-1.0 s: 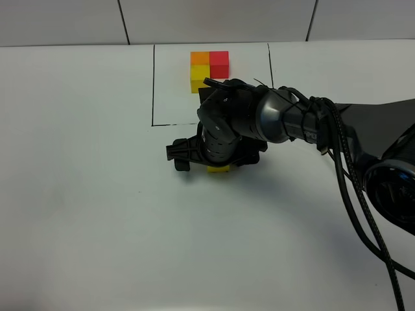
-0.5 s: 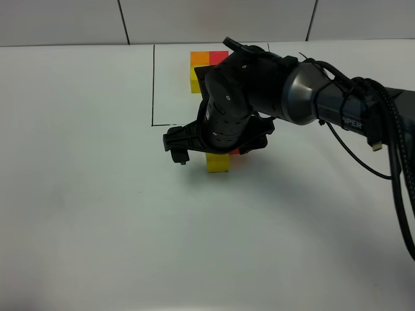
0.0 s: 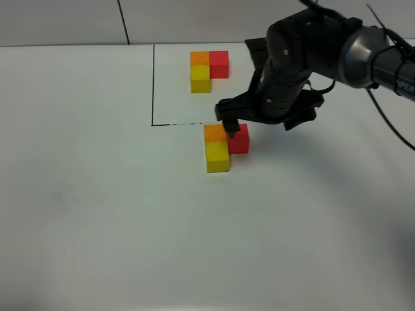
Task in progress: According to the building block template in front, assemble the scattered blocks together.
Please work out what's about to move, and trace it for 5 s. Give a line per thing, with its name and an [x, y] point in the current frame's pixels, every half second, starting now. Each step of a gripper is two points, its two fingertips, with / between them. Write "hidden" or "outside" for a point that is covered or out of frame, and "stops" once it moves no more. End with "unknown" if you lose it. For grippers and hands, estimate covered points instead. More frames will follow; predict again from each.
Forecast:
black robot gripper: [231, 136]/[289, 128] [302, 80]/[359, 79] [338, 60]/[398, 58] [374, 74]/[414, 73] outside outside outside outside outside outside outside

